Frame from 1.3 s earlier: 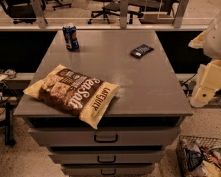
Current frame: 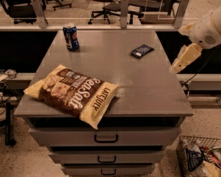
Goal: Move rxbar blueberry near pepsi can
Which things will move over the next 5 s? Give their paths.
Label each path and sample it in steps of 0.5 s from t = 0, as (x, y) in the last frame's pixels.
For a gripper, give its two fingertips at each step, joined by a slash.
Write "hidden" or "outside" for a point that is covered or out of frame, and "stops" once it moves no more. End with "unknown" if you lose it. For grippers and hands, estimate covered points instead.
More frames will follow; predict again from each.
dark blue rxbar blueberry bar: (142, 51) (142, 51) (142, 51) (142, 51) (142, 51) (142, 51) (142, 51) (142, 49) (141, 48) (143, 43) (147, 32)
robot gripper: (172, 72)/(179, 30) (169, 67)/(177, 29) (167, 63)/(176, 28) (162, 59)/(174, 27) (154, 56)/(172, 29) (145, 53)/(165, 31) (138, 54)/(160, 34) (136, 52)/(149, 40) (135, 51)/(144, 42) (138, 45)/(146, 35) (142, 35)/(152, 22)

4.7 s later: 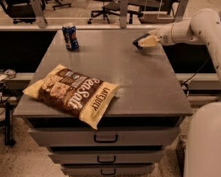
dark blue rxbar blueberry bar: (143, 41) (147, 32) (133, 32) (113, 34) (91, 42) (82, 49) (81, 48) (82, 46) (82, 44) (85, 47) (86, 48)
robot gripper: (138, 44)/(147, 33) (142, 35)/(152, 22) (129, 35)/(138, 22) (109, 37)/(116, 24) (87, 45)/(93, 31) (79, 51)/(84, 38) (77, 51)/(84, 38) (78, 48)/(85, 36) (78, 46)/(86, 35) (78, 46)/(90, 30) (82, 46)/(99, 21)

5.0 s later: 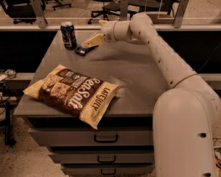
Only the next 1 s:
robot gripper: (82, 46)/(99, 21) (94, 43)/(112, 18) (114, 40)/(133, 15)

